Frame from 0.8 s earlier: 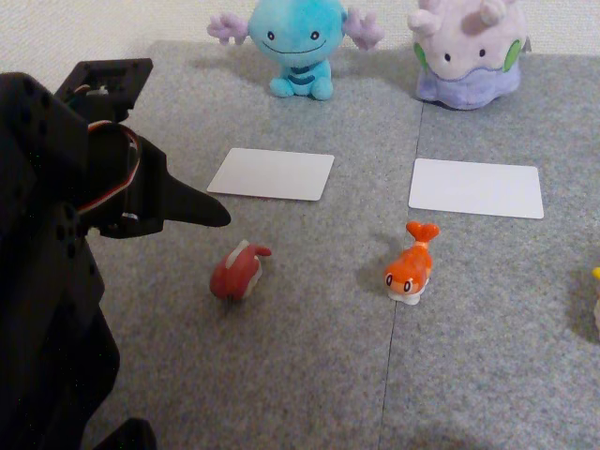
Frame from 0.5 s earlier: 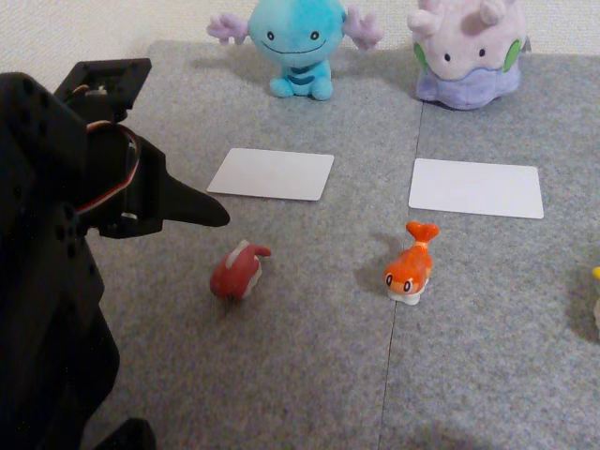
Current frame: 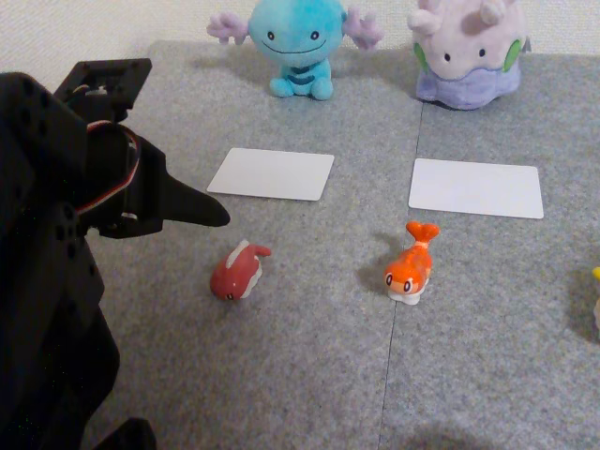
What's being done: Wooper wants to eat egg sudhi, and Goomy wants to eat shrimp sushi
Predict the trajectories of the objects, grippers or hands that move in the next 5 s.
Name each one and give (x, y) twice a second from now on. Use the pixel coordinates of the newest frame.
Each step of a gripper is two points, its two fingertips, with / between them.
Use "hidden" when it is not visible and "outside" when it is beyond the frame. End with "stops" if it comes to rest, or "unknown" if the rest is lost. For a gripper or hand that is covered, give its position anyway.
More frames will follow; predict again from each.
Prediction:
yellow sushi fish toy: (598, 300) (598, 300) (598, 300) (598, 300) (598, 300) (597, 316) (505, 161) (391, 40) (233, 63) (261, 142) (269, 157)
gripper: (137, 243)/(195, 240) (138, 233)/(196, 231) (179, 110)/(238, 108) (402, 131)/(476, 118) (543, 294)/outside (563, 338)/outside (532, 315)/(532, 315) (394, 68)/(395, 68) (228, 102)/(229, 102) (267, 188)/(268, 188) (263, 199)/(285, 200)

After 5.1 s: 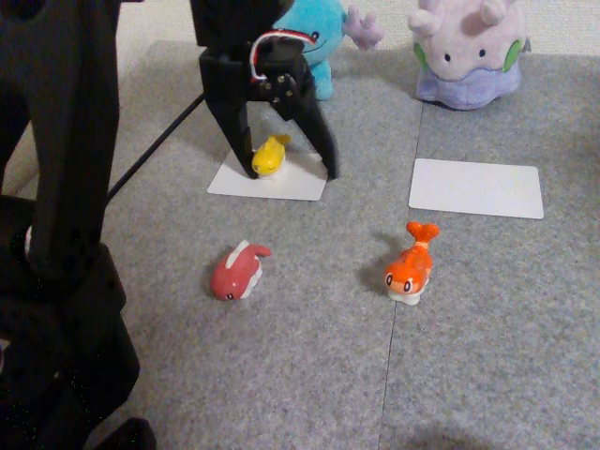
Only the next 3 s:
orange sushi fish toy: (411, 265) (411, 265) (411, 265) (411, 265) (404, 267) (382, 248) (435, 171)
gripper: (268, 201)/(310, 202) (223, 114)/(294, 110) (267, 37)/(358, 32) (363, 239)/(453, 257) (377, 308)/(408, 319) (384, 264)/(384, 264) (441, 133)/(441, 133)

